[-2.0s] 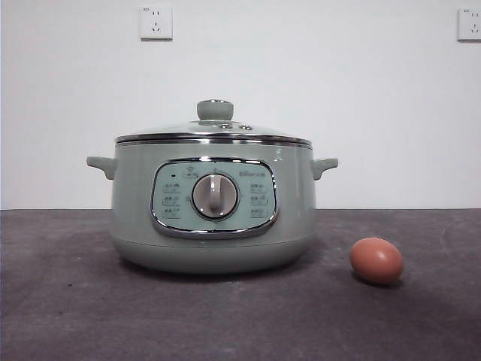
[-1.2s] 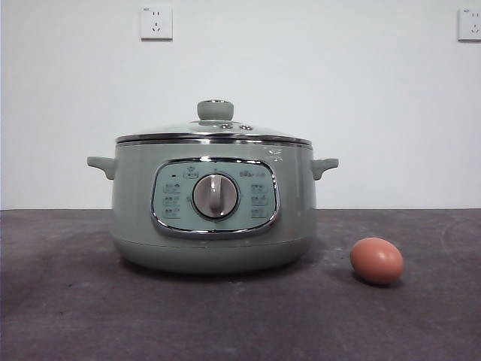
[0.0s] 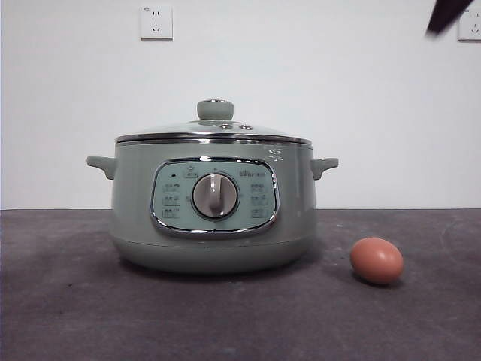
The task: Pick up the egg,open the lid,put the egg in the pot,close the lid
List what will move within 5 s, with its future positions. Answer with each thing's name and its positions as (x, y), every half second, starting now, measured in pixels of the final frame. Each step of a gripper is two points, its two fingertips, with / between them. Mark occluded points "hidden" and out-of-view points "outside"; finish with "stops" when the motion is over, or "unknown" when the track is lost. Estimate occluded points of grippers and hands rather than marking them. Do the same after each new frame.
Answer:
brown egg: (377, 261) (377, 261) (377, 261) (390, 216) (418, 100) (468, 4) (472, 1) (471, 1) (471, 1) (448, 3) (337, 34)
glass pot lid with green knob: (213, 127) (213, 127) (213, 127) (213, 127) (213, 127) (213, 127) (213, 127) (214, 127) (213, 124) (191, 86) (137, 8)
left gripper: outside outside outside outside outside (135, 37)/(189, 2) (191, 119)/(242, 107) (200, 114)/(235, 108) (201, 108)/(231, 103) (195, 93)/(226, 87) outside
right gripper: (431, 35)/(479, 45) (353, 214)/(428, 222) (353, 260)/(408, 261) (372, 214)/(413, 211) (399, 94)/(441, 94) outside outside outside outside outside (321, 25)/(358, 39)

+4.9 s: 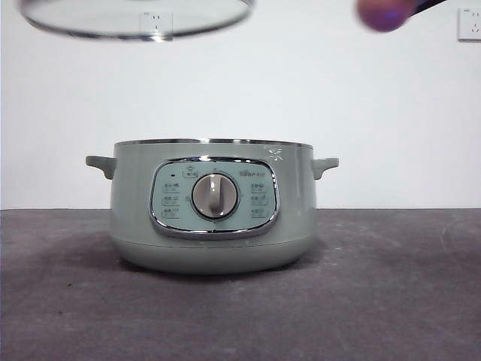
brown egg: (386, 9) (246, 80) hidden hidden hidden hidden hidden hidden hidden hidden hidden
glass pot lid with green knob: (137, 8) hidden hidden hidden (136, 31) (189, 96) (205, 114) (214, 125) stops
left gripper: outside outside outside outside outside (178, 70)/(211, 67) (193, 95)/(225, 91) (203, 111)/(233, 107) (201, 116)/(236, 108) (171, 74)/(221, 50) outside
right gripper: (369, 0)/(410, 15) (230, 81)/(261, 95) (217, 141)/(250, 152) (206, 188)/(242, 197) outside outside outside outside outside outside outside

